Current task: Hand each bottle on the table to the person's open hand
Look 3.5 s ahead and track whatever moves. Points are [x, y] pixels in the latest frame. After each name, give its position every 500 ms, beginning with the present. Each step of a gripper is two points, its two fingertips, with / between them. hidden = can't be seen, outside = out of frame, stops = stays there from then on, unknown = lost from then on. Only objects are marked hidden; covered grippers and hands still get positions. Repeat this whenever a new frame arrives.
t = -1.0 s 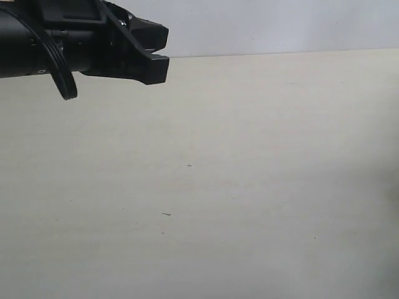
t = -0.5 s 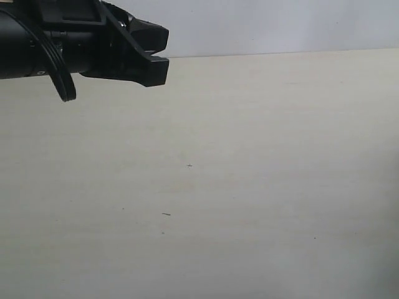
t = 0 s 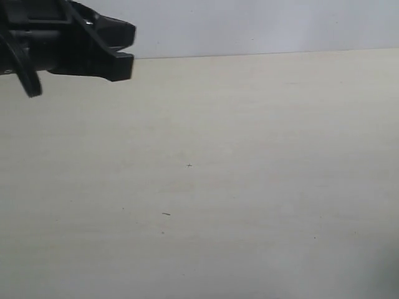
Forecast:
robot's left gripper: [133, 32]/[134, 33] outside outside outside outside outside stops

